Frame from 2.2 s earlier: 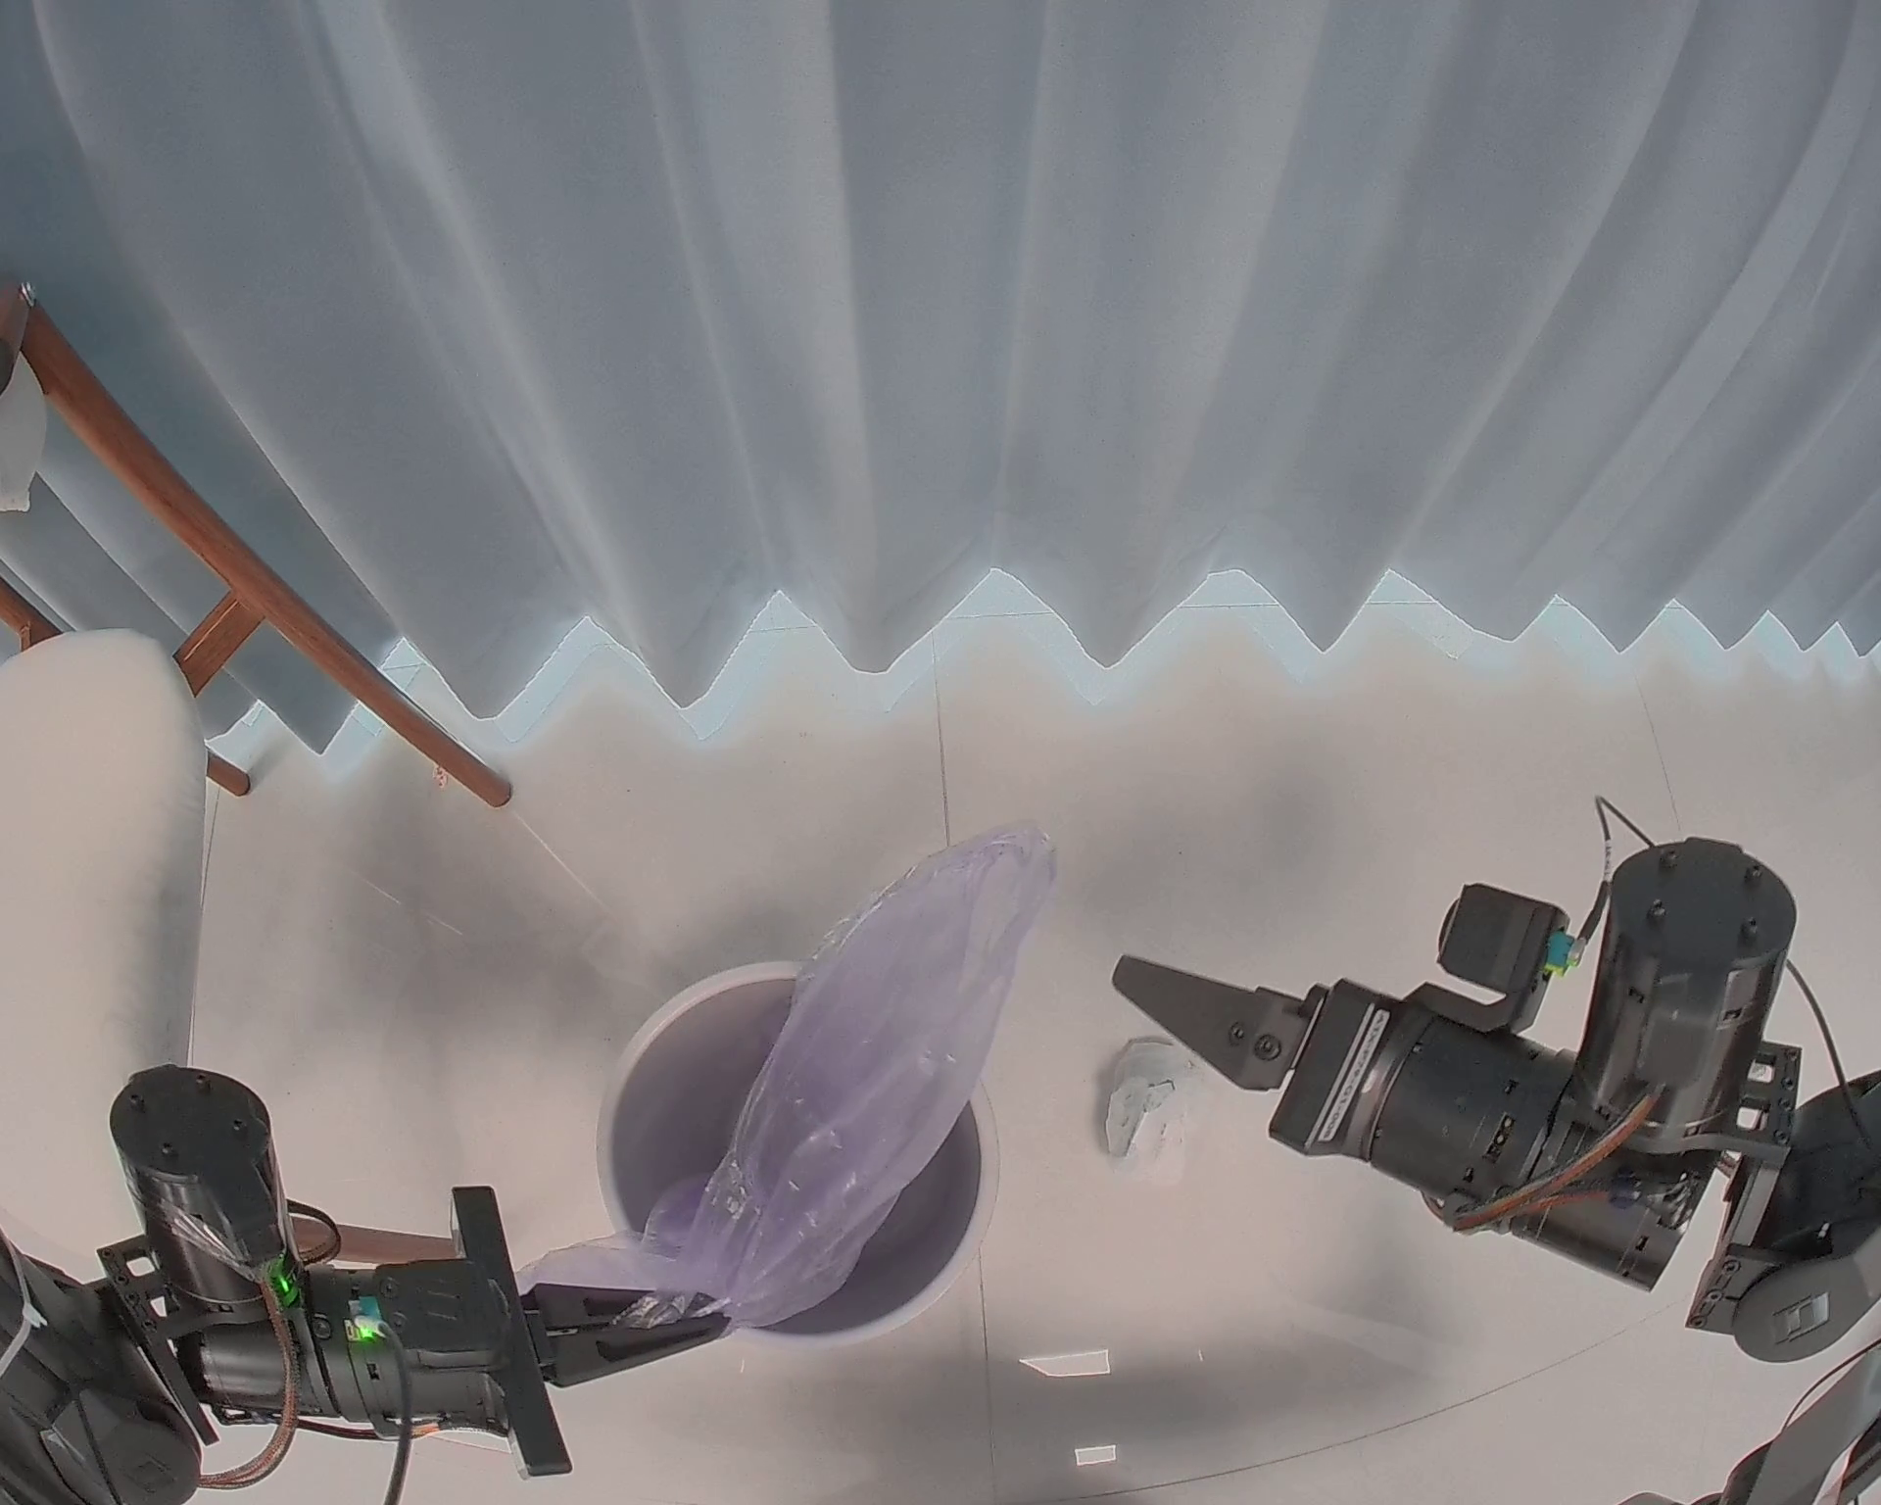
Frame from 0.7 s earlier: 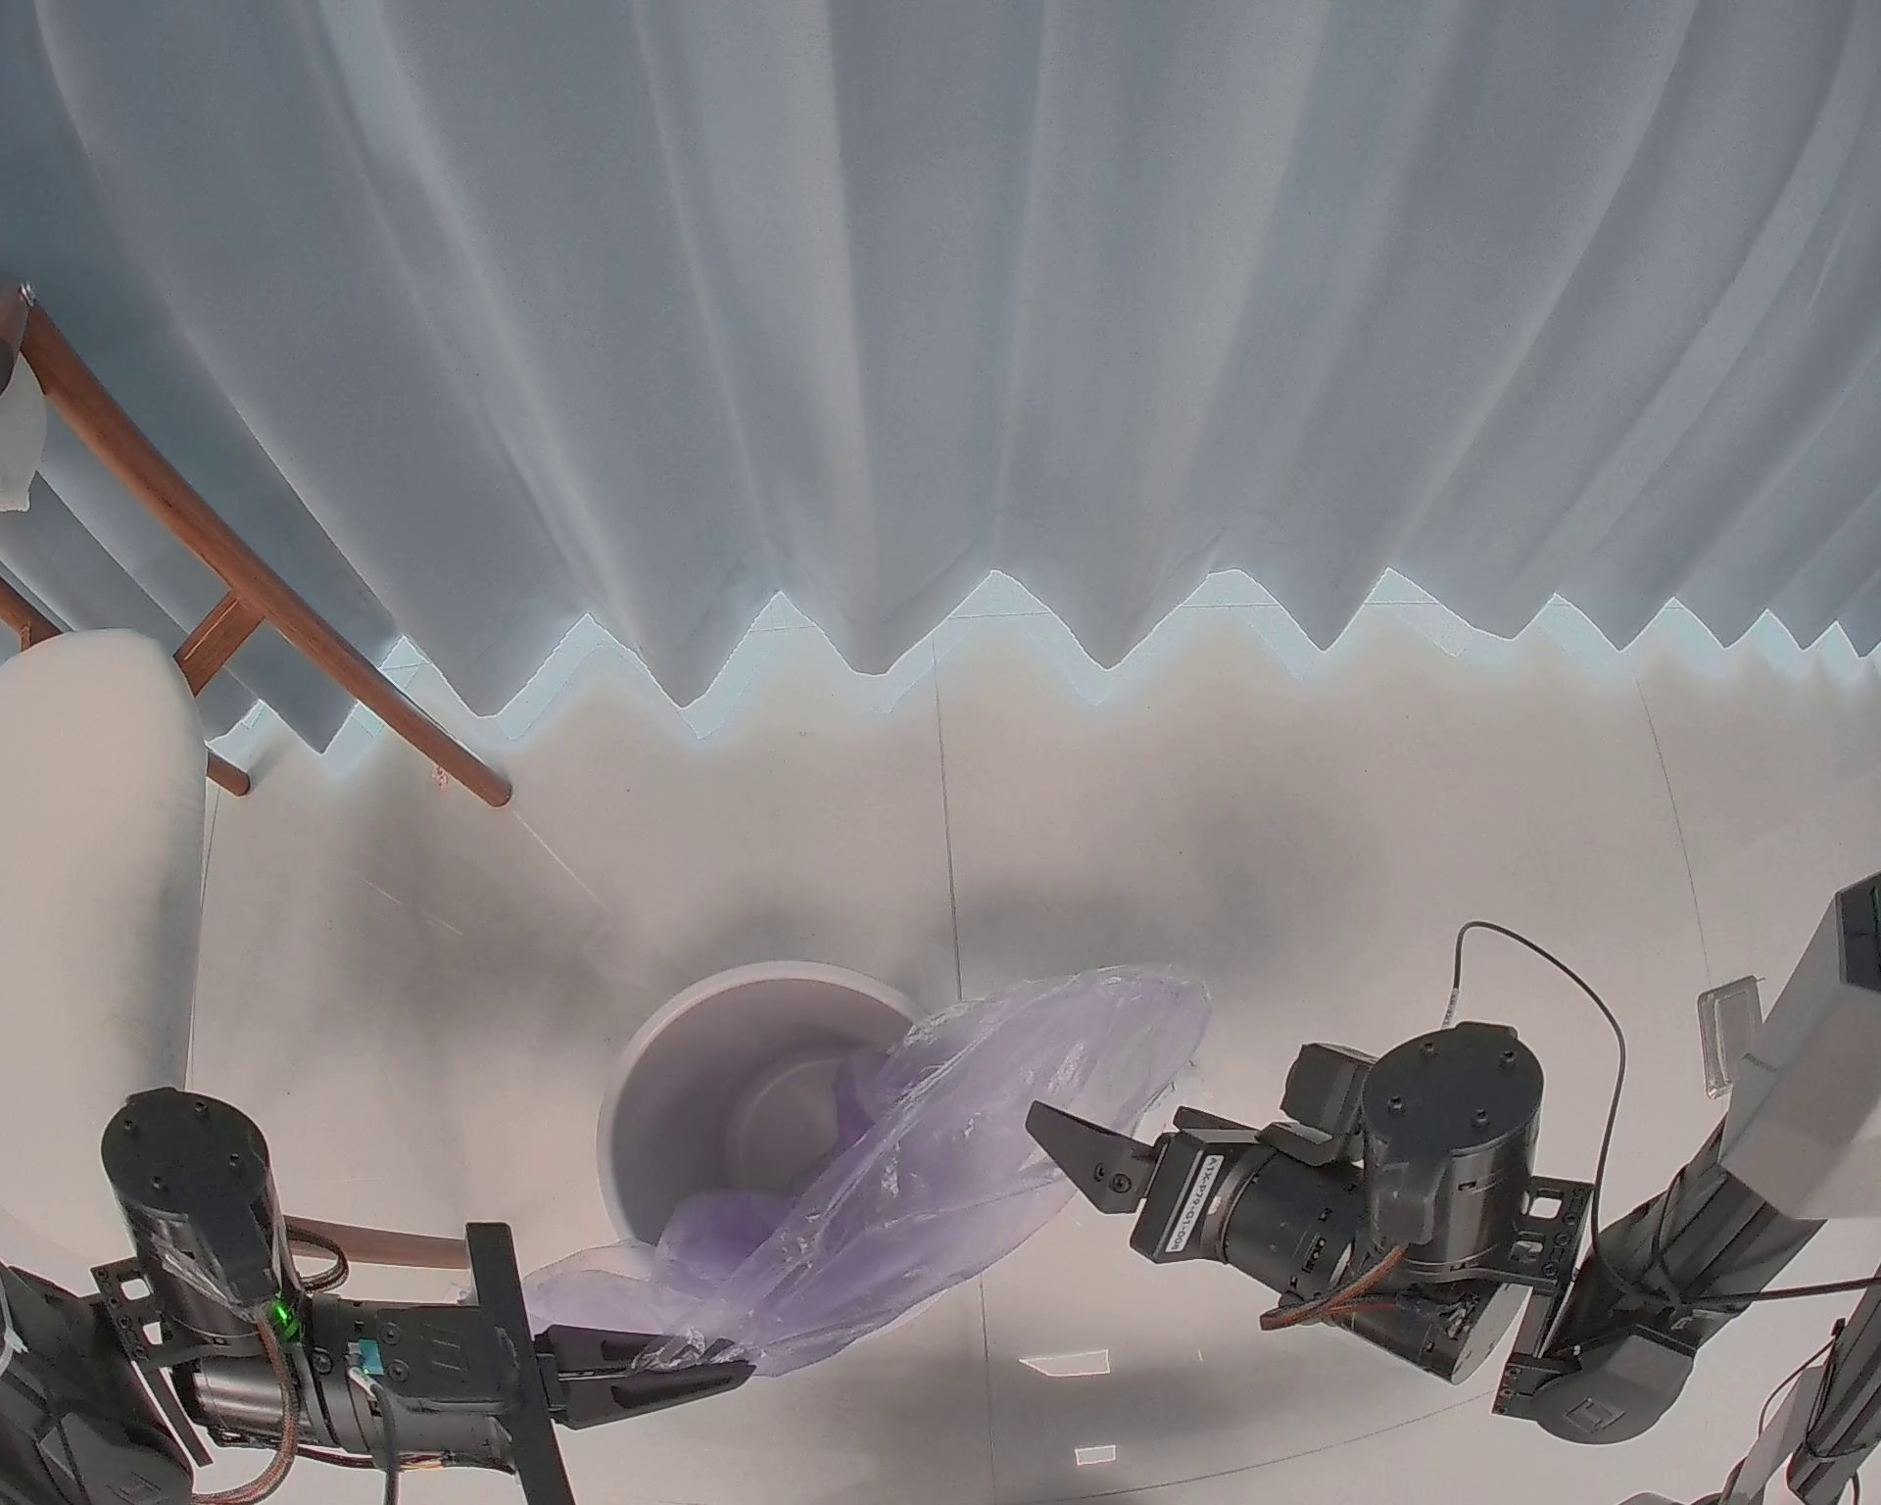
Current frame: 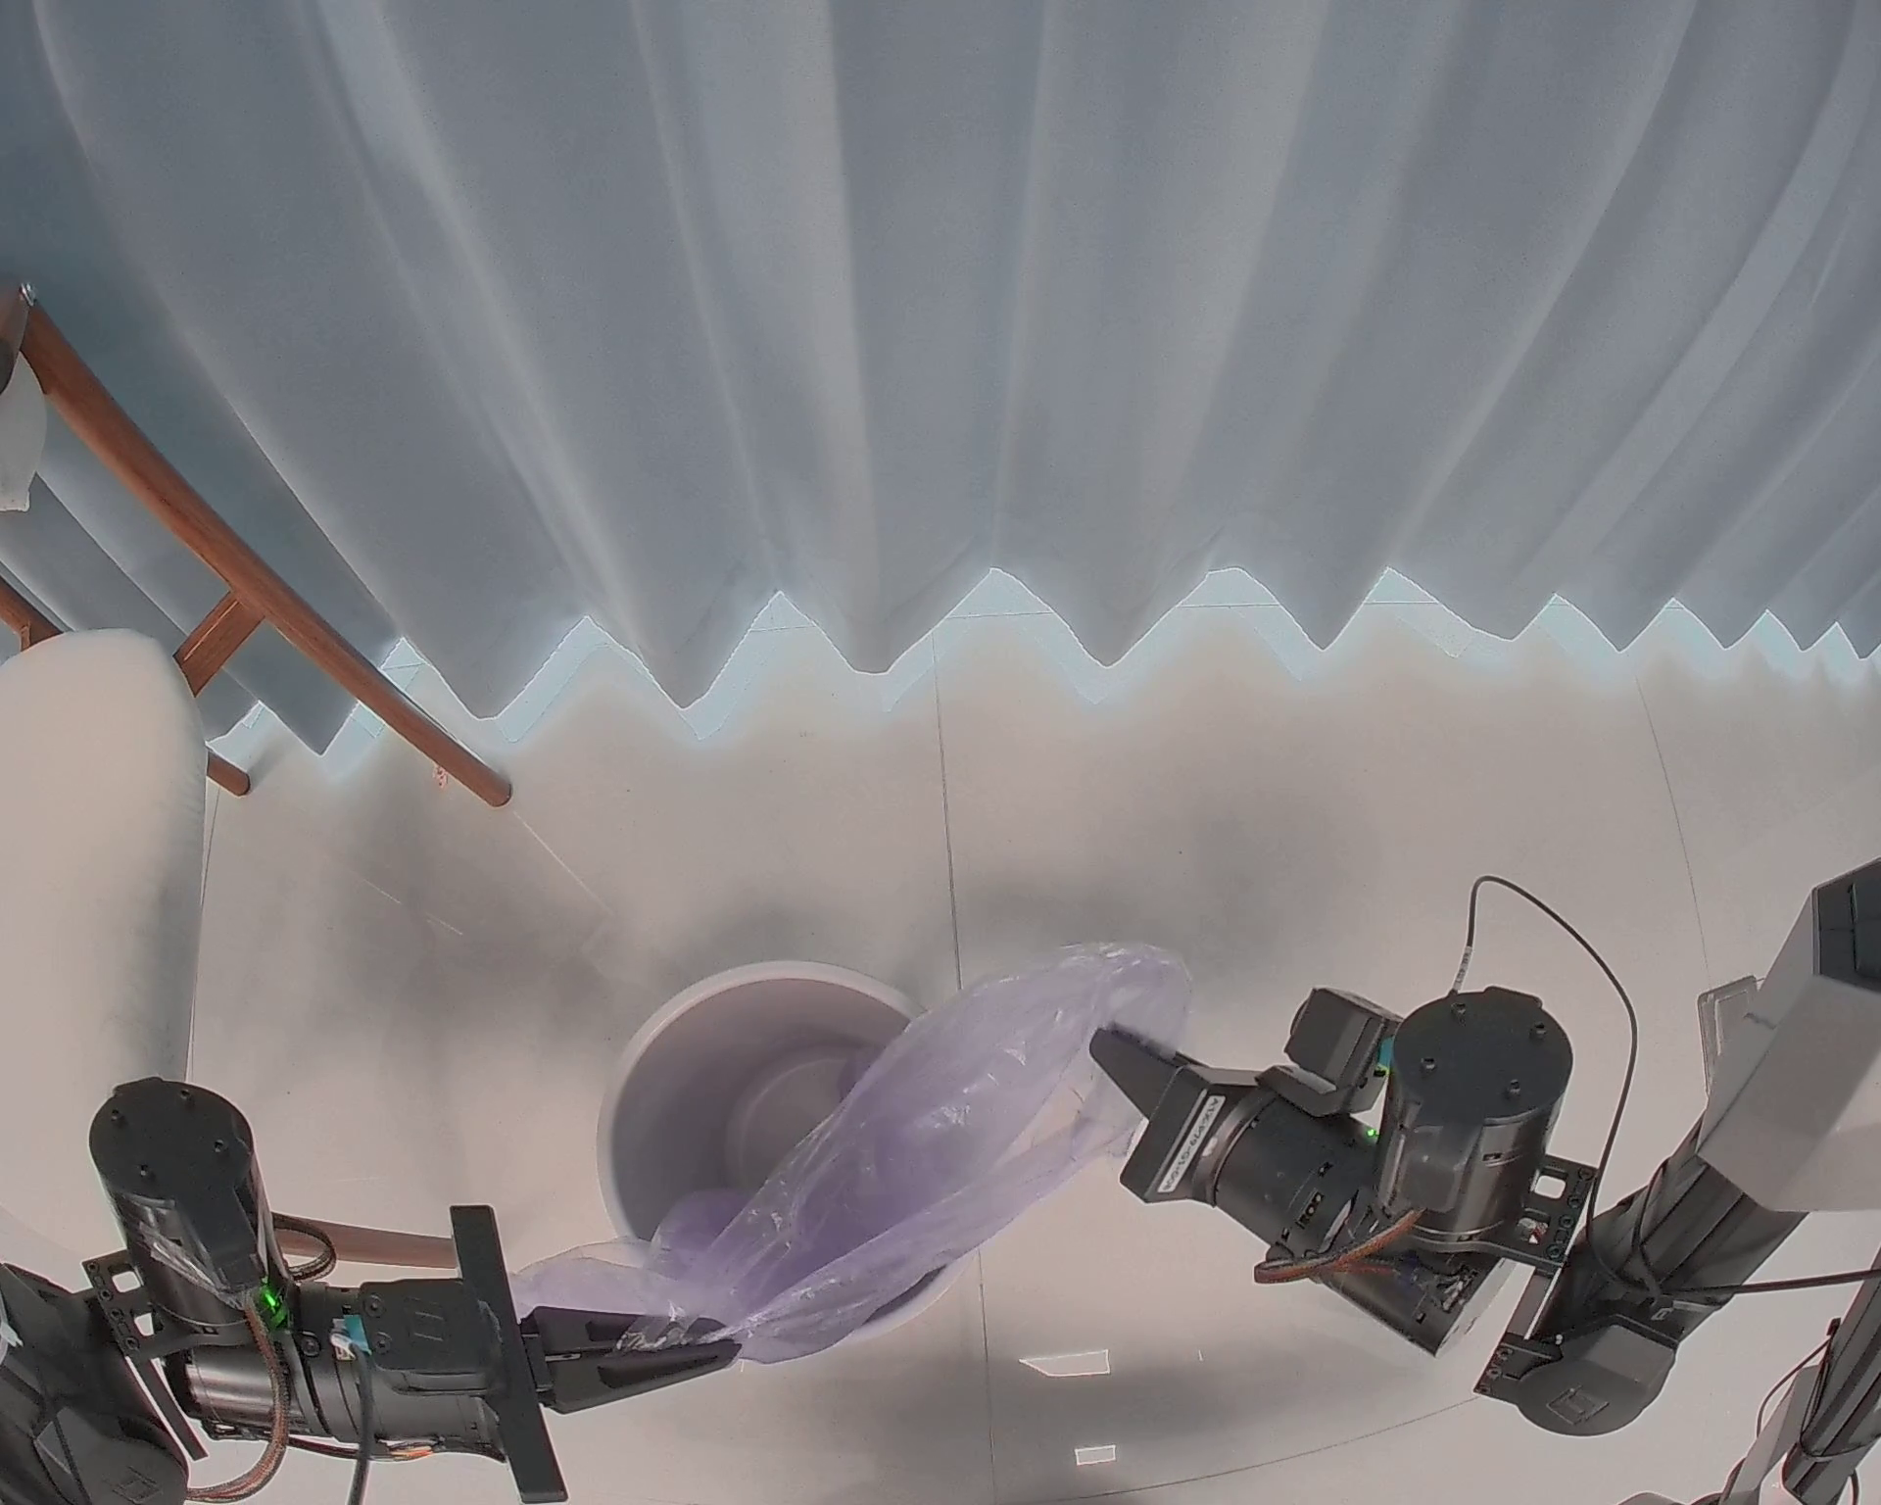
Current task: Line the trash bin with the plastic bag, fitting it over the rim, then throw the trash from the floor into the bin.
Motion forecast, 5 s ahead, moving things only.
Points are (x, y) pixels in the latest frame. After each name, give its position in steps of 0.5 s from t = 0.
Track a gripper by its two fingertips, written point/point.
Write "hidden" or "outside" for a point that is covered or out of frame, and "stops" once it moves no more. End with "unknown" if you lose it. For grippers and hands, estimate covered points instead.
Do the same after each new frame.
purple plastic bag: (882, 1170) (857, 1149) (832, 1129) (789, 1069) (794, 1064) (795, 1064) (801, 1064) (805, 1063) (810, 1063) (836, 1095) (826, 1128)
robot's left gripper: (728, 1338)/(732, 1349) (722, 1266)/(727, 1277) (659, 1060)/(777, 1258) (480, 958)/(605, 1101) (448, 957)/(576, 1059) (424, 995)/(545, 1085) (431, 1037)/(545, 1112) (467, 1094)/(565, 1162) (552, 1080)/(558, 1083) (648, 1031)/(654, 1035) (659, 1083)/(665, 1085)
robot's right gripper: (1106, 1044)/(1114, 1045) (1081, 902)/(1088, 904) (1076, 932)/(1084, 933) (1078, 940)/(1086, 941) (1081, 935)/(1089, 936) (1092, 919)/(1100, 921) (1118, 882)/(1126, 884) (1122, 873)/(1130, 875) (1108, 904)/(1115, 905) (994, 1017)/(1002, 1016) (1004, 1001)/(1011, 1000)

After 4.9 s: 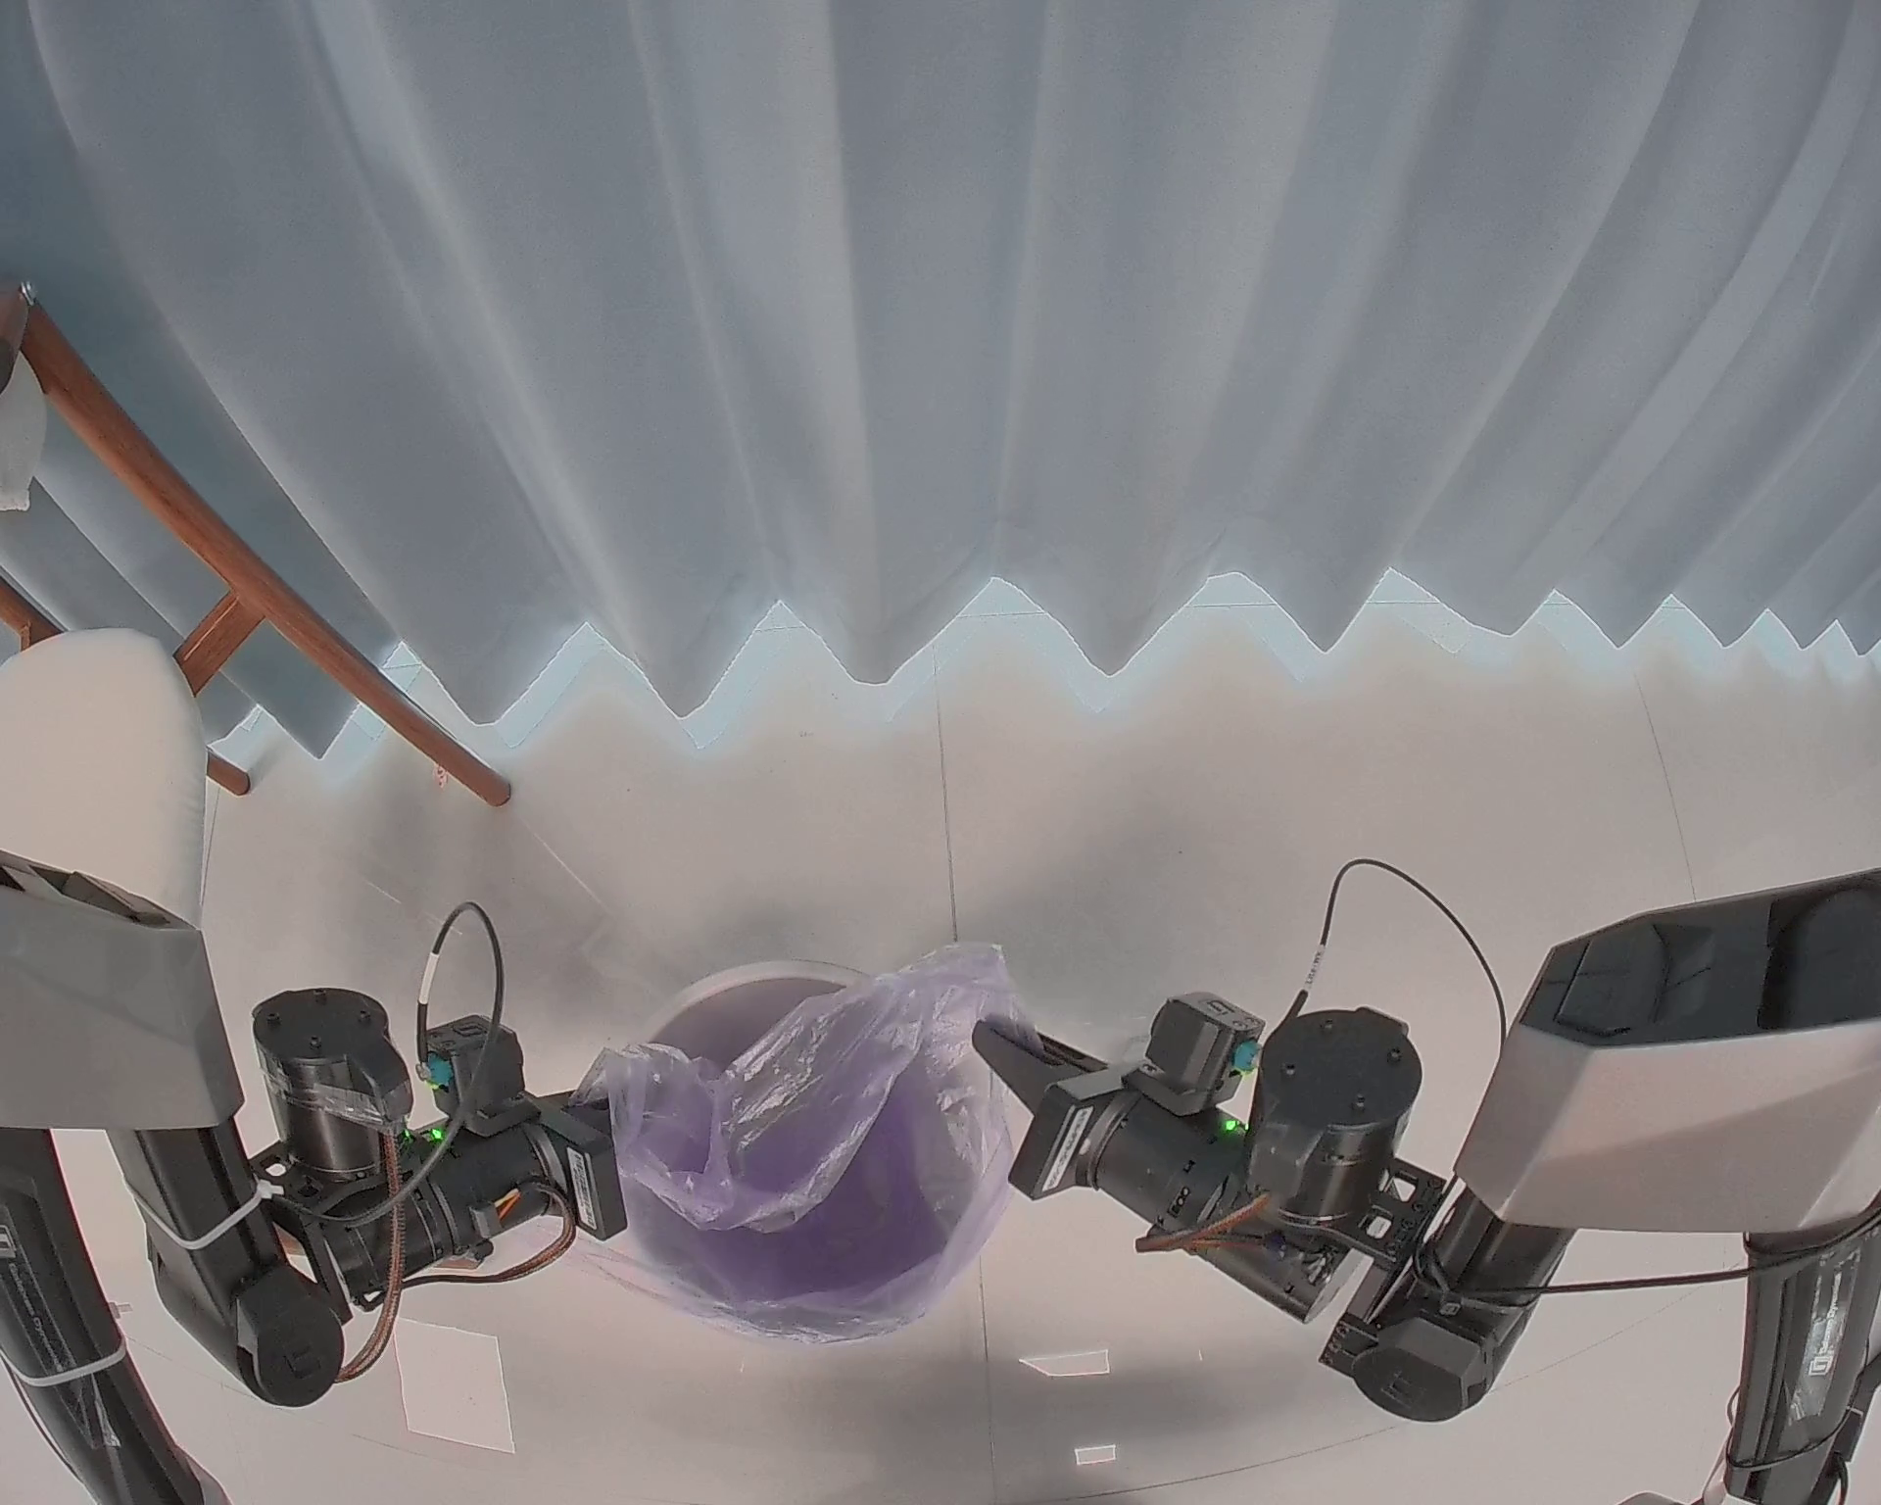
purple plastic bag: (820, 1146) (849, 1055) (826, 1017) (823, 1015) (820, 1016) (820, 1024) (820, 1032) (827, 1038) (834, 1051) (841, 1071) (830, 1054)
robot's left gripper: (658, 1089)/(664, 1092) (680, 1038)/(685, 1038) (649, 1007)/(653, 1005) (625, 986)/(630, 984) (614, 997)/(620, 996) (622, 999)/(627, 999) (641, 1023)/(646, 1023) (655, 1022)/(661, 1024) (646, 1031)/(652, 1032) (595, 1060)/(600, 1061) (554, 1076)/(560, 1076)
robot's right gripper: (986, 1036)/(994, 1035) (1082, 847)/(1089, 849) (1068, 818)/(1074, 820) (1032, 808)/(1105, 827) (1020, 1000)/(1139, 1017) (951, 913)/(1058, 981) (889, 871)/(995, 956) (882, 949)/(923, 978) (978, 1057)/(985, 1060) (1054, 1125)/(1061, 1125) (1036, 1012)/(1042, 1014)

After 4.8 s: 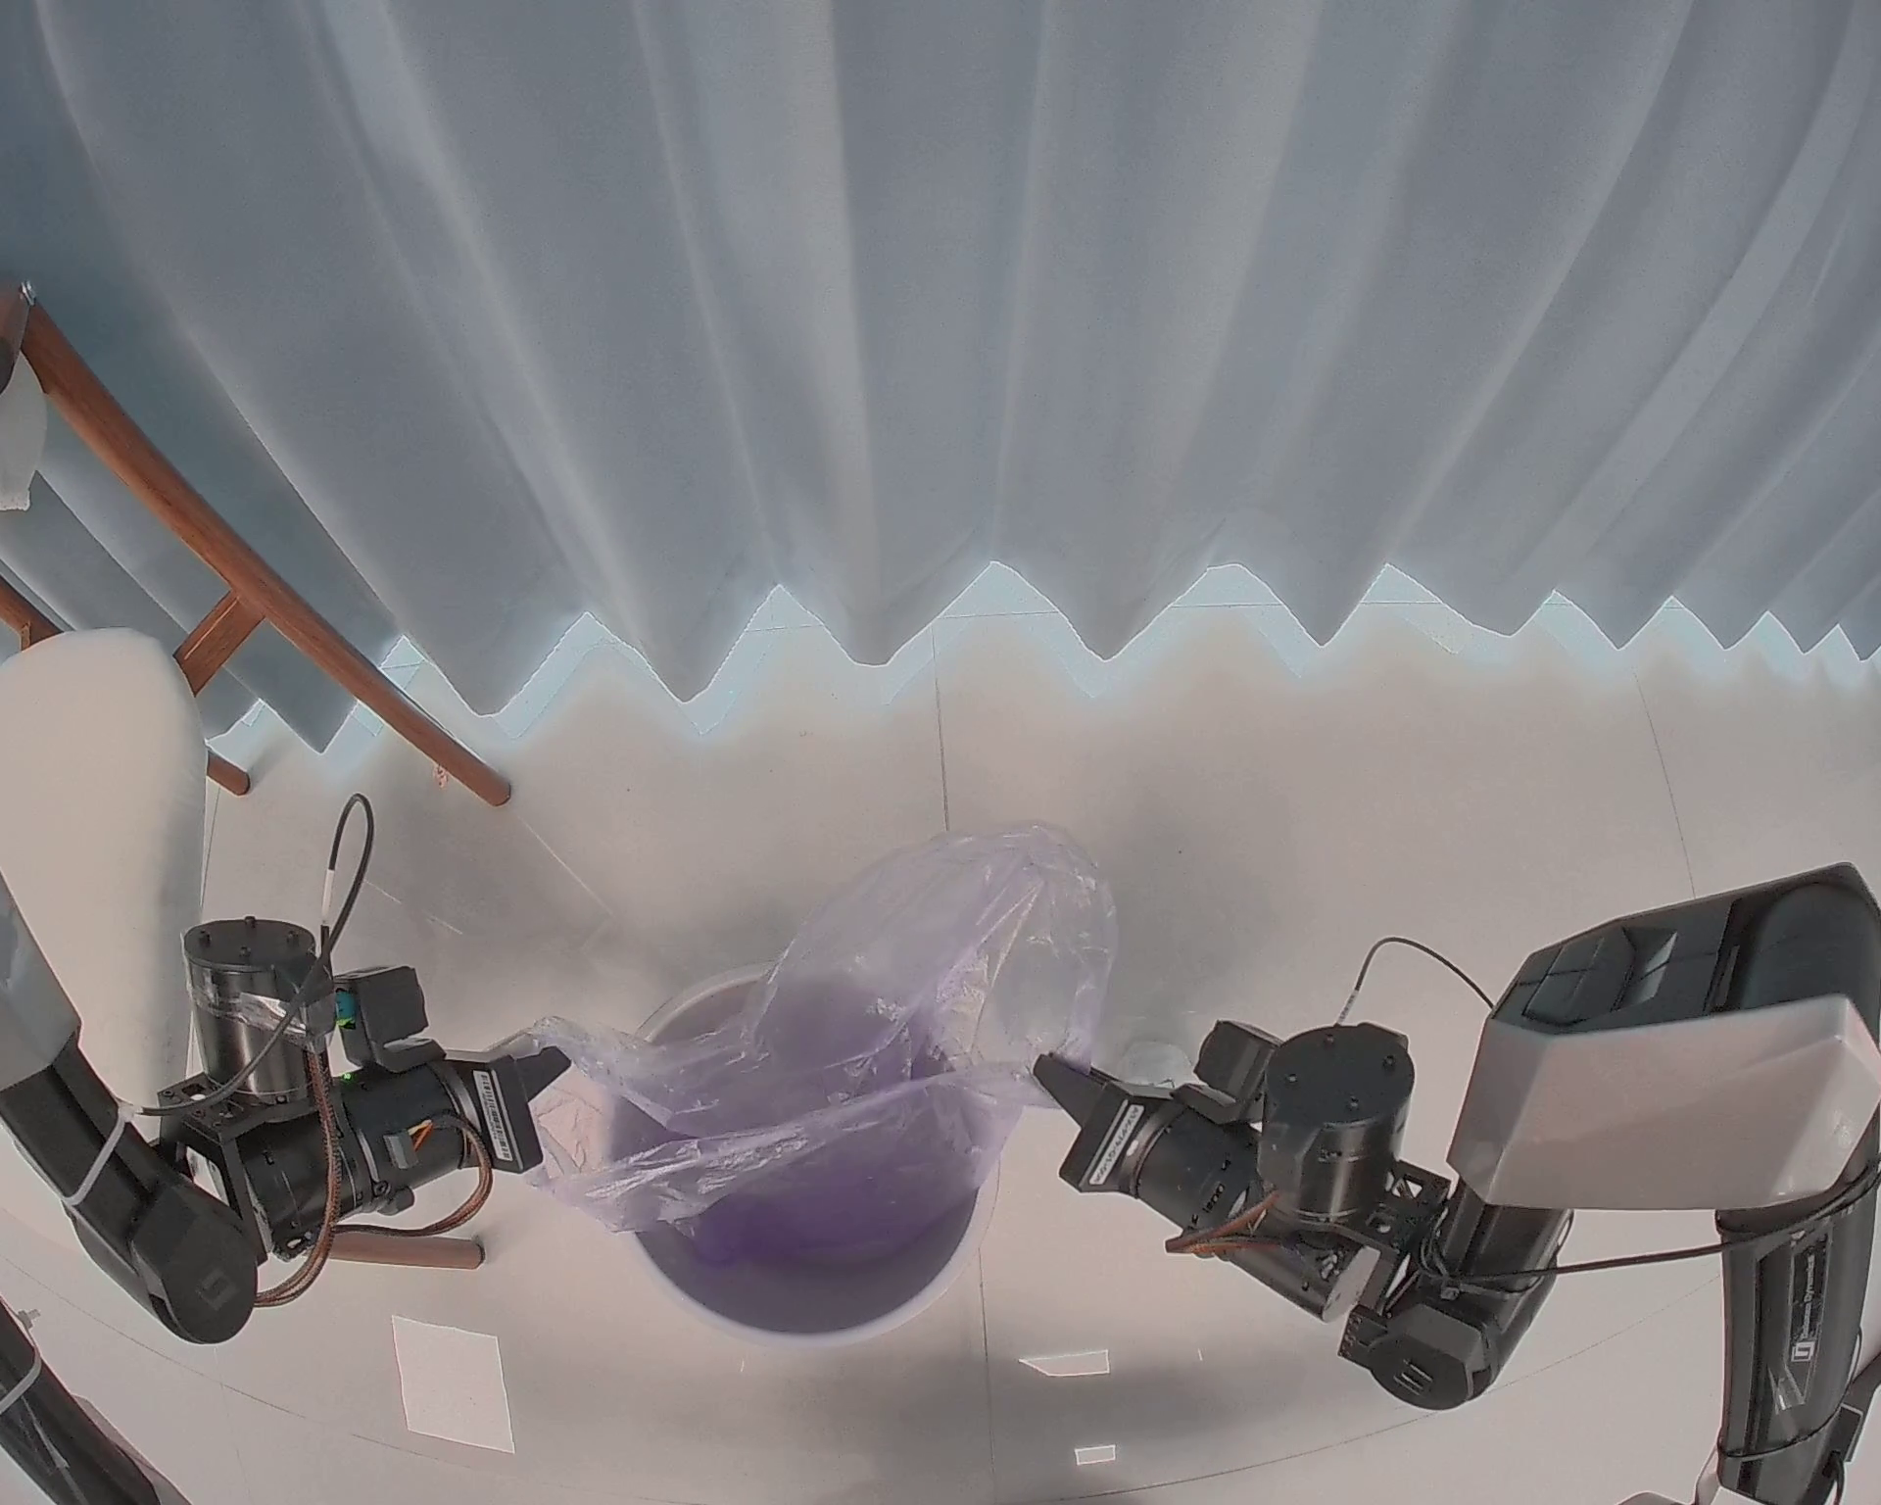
purple plastic bag: (841, 1067) (814, 1035) (808, 1038) (811, 1038) (811, 1047) (814, 1049) (812, 1067) (810, 1075) (817, 1060) (848, 1028) (838, 1073)
robot's left gripper: (563, 1057)/(569, 1057) (568, 1095)/(574, 1095) (585, 1113)/(591, 1113) (611, 1133)/(617, 1134) (625, 1158)/(632, 1160) (629, 1159)/(635, 1161) (552, 1100)/(690, 1142) (555, 1036)/(666, 1058) (605, 1061)/(611, 1062) (590, 1052)/(596, 1052) (581, 1109)/(587, 1109)
robot's right gripper: (1048, 1067)/(1054, 1067) (1032, 944)/(1038, 946) (989, 916)/(1087, 963) (901, 1072)/(1017, 1134) (813, 991)/(933, 1068) (894, 1077)/(901, 1081) (941, 1159)/(949, 1162) (950, 1223)/(957, 1225) (1004, 1126)/(1011, 1129) (1121, 953)/(1126, 957) (1093, 1062)/(1098, 1065)

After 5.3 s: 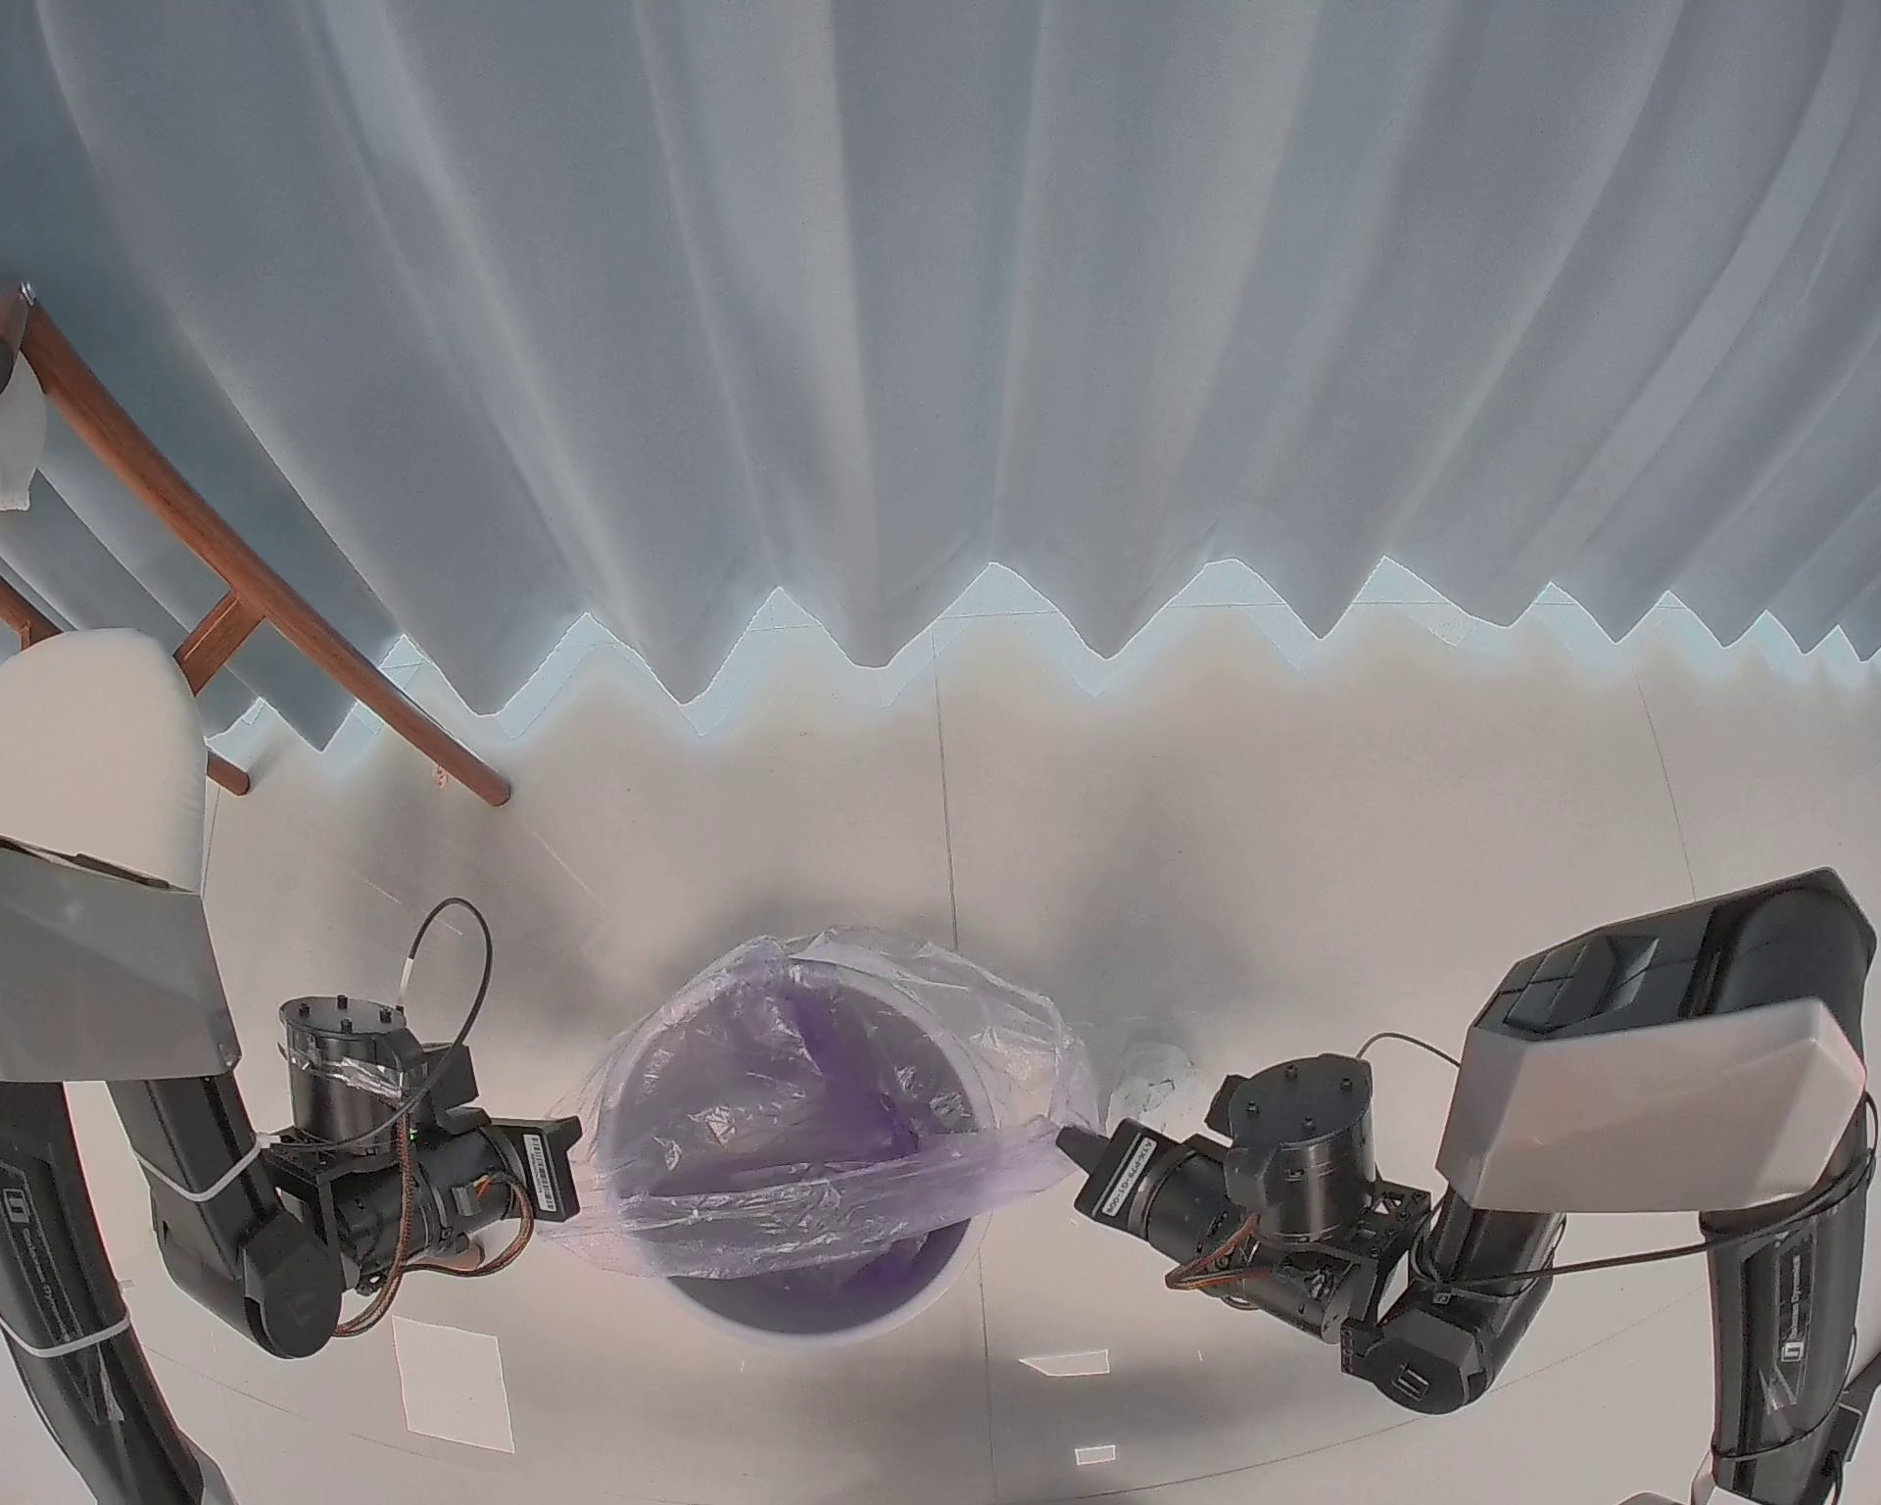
purple plastic bag: (823, 1117) (826, 1132) (815, 1155) (809, 1167) (813, 1165) (816, 1162) (815, 1161) (814, 1113) (814, 1034) (812, 994) (809, 981)
robot's left gripper: (571, 1130)/(577, 1130) (563, 1147)/(569, 1148) (558, 1201)/(564, 1202) (560, 1238)/(566, 1240) (556, 1244)/(581, 1253) (498, 1195)/(626, 1239) (422, 1052)/(561, 1096) (397, 1035)/(530, 1113) (389, 983)/(503, 1051) (355, 848)/(461, 907) (344, 870)/(463, 979)
robot's right gripper: (1069, 1140)/(1075, 1143) (1083, 1173)/(1089, 1175) (1100, 1239)/(1107, 1239) (1075, 1277)/(1082, 1278) (1070, 1285)/(1079, 1286) (1011, 1288)/(1138, 1295) (1027, 1303)/(1157, 1301) (1018, 1237)/(1148, 1235) (972, 1192)/(1091, 1220) (859, 1159)/(986, 1208) (799, 1005)/(915, 1094)

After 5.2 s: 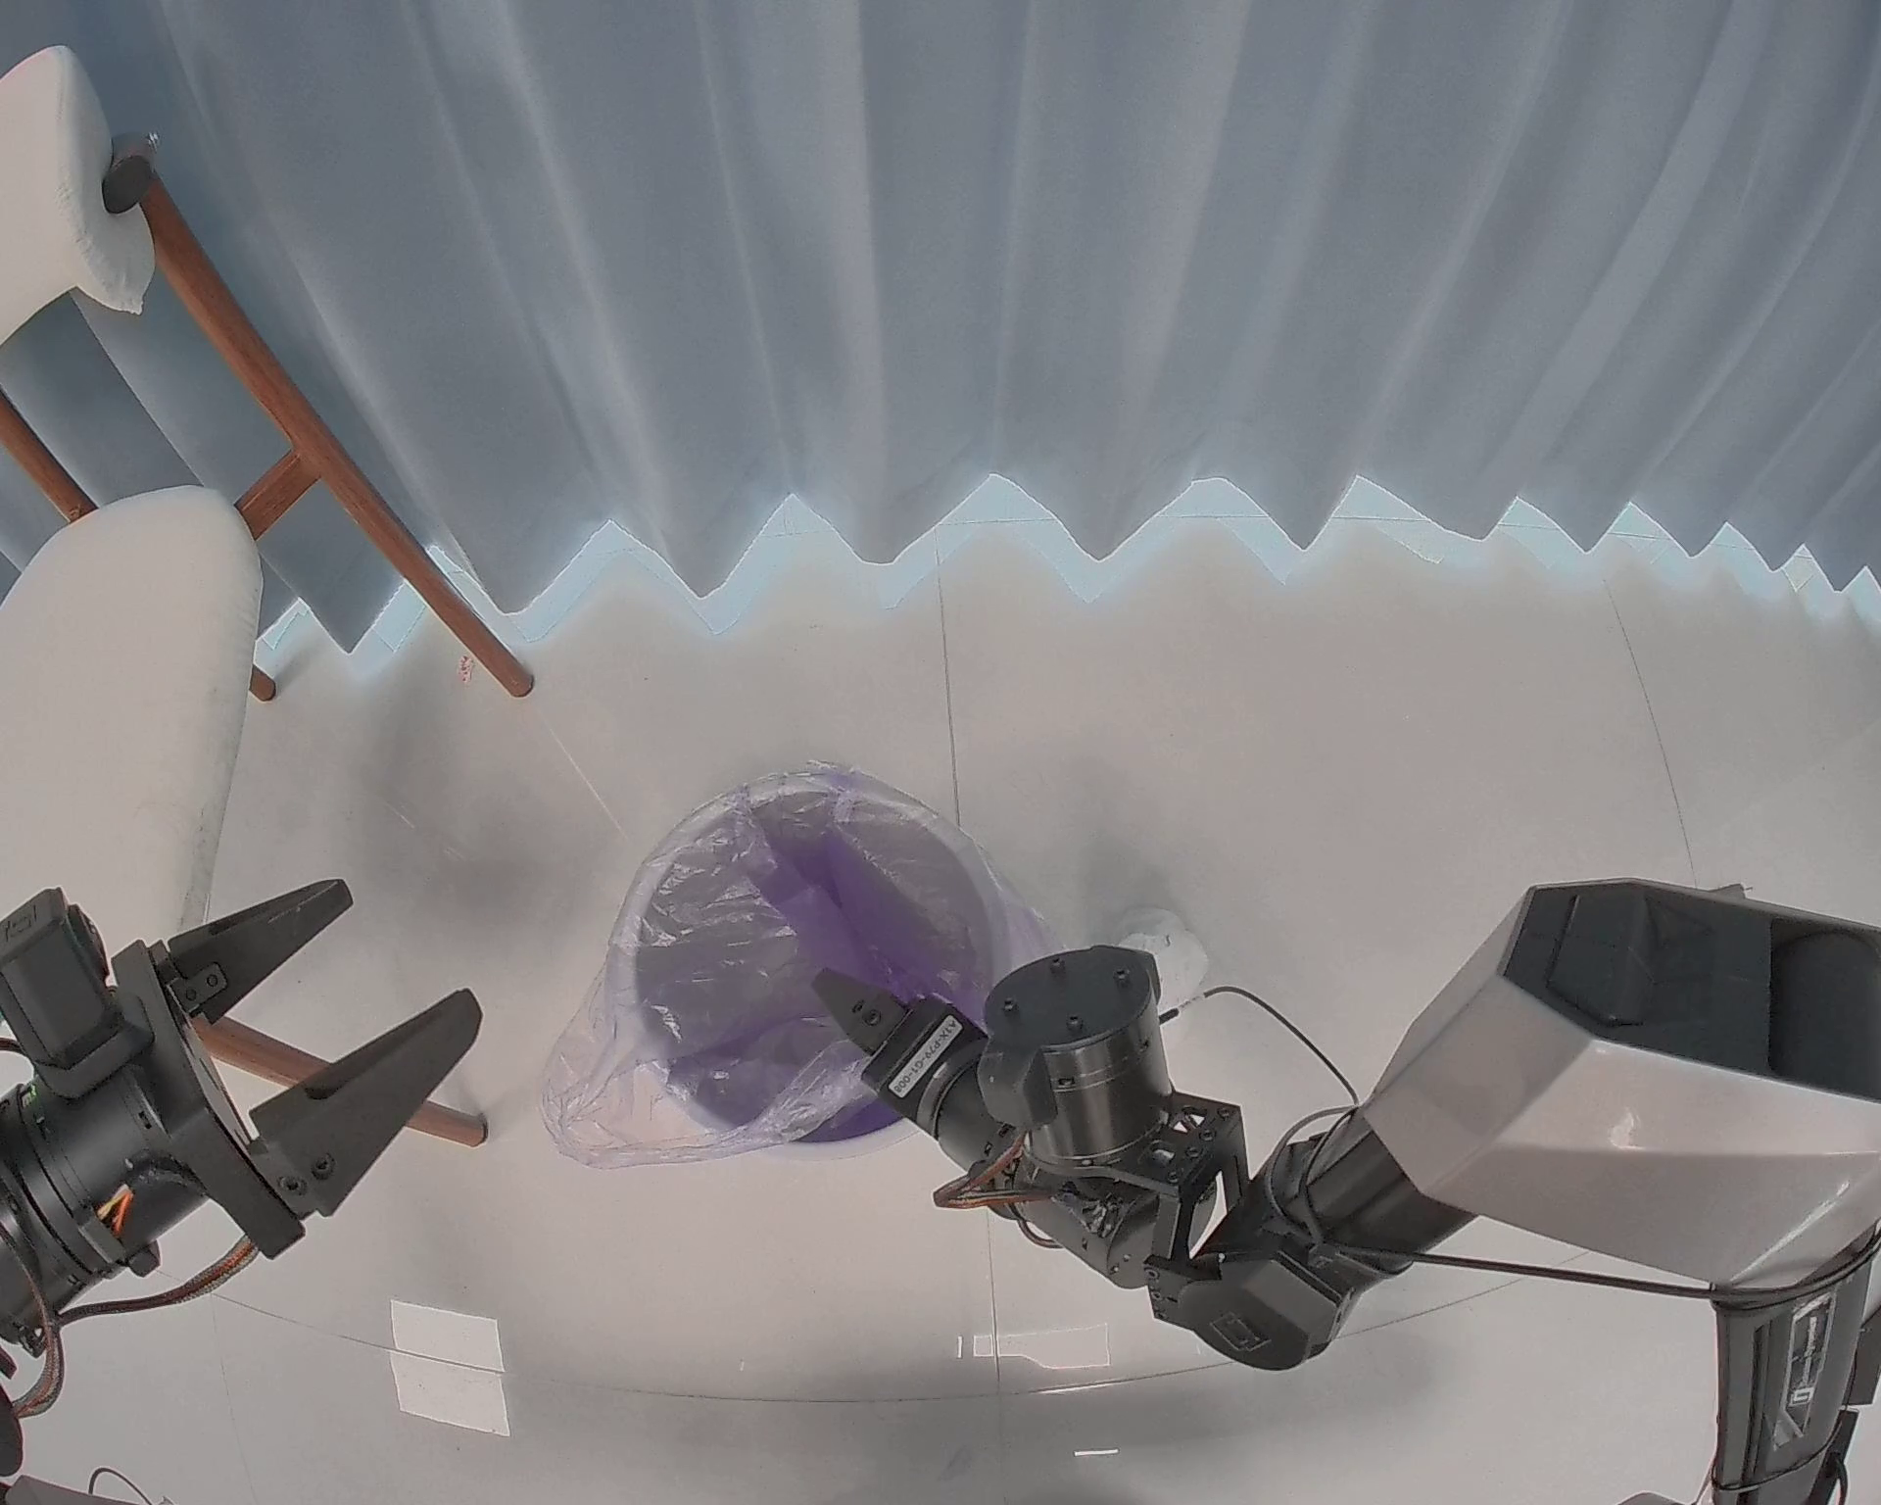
purple plastic bag: (808, 976) (808, 991) (810, 1005) stops
robot's left gripper: (346, 894)/(467, 1011) (353, 913)/(475, 1033) (362, 940)/(491, 1072) (381, 966)/(511, 1107) (383, 971)/(514, 1114) (385, 982)/(520, 1132) (391, 995)/(526, 1145) (391, 998)/(528, 1154) (391, 1000)/(529, 1156) (395, 1009)/(533, 1165) (407, 1034)/(546, 1190)
robot's right gripper: (831, 985)/(941, 1077) (883, 1090)/(890, 1095) (873, 1257)/(881, 1259) (924, 1238)/(933, 1239) (869, 1215)/(1002, 1249) (977, 1101)/(1086, 1155) (976, 1018)/(1079, 1080) (958, 994)/(1061, 1059) (1019, 1061)/(1033, 1070) (1066, 1060)/(1072, 1063) (1043, 1058)/(1049, 1060)

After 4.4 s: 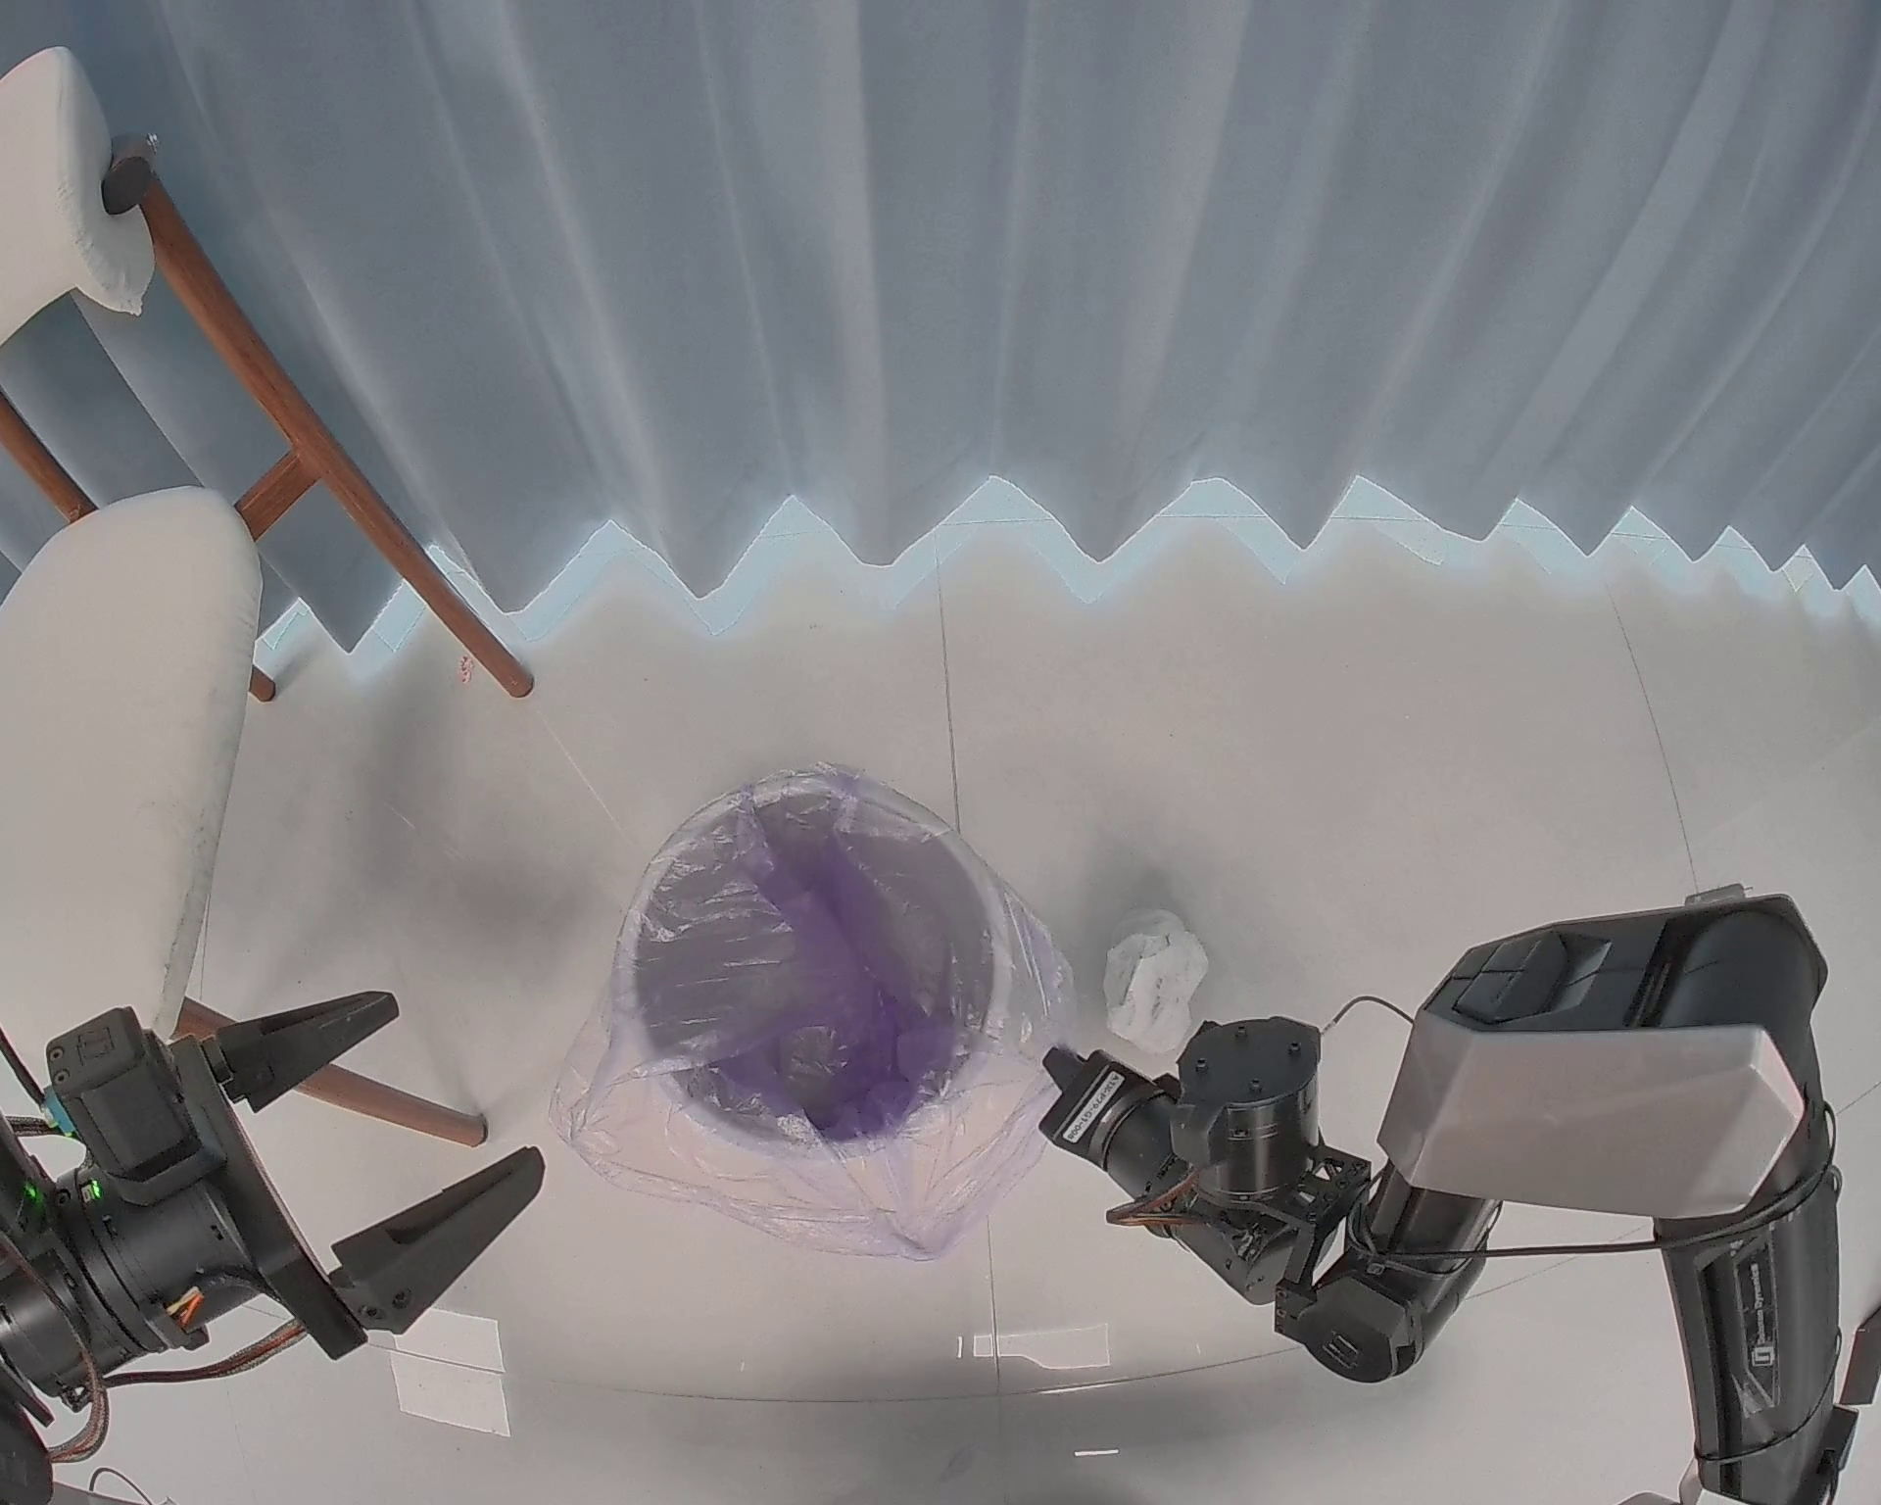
robot's left gripper: (394, 1007)/(531, 1163) (404, 1028)/(542, 1183) (413, 1043)/(552, 1201) (431, 1028)/(561, 1178) (467, 1037)/(585, 1145) (535, 1087)/(653, 1096) (575, 1176)/(688, 1148) (604, 1231)/(698, 1203) (596, 1232)/(682, 1195) (597, 1179)/(672, 1125) (596, 1153)/(667, 1094)
robot's right gripper: (1057, 1061)/(1063, 1065) (1047, 1058)/(1053, 1059) (1004, 1034)/(1095, 1075) (1142, 960)/(1211, 1056) (1509, 788)/(1478, 942) (1627, 799)/(1552, 965) (1573, 861)/(1515, 1022) (1566, 867)/(1511, 1026) (1556, 875)/(1504, 1034) stops

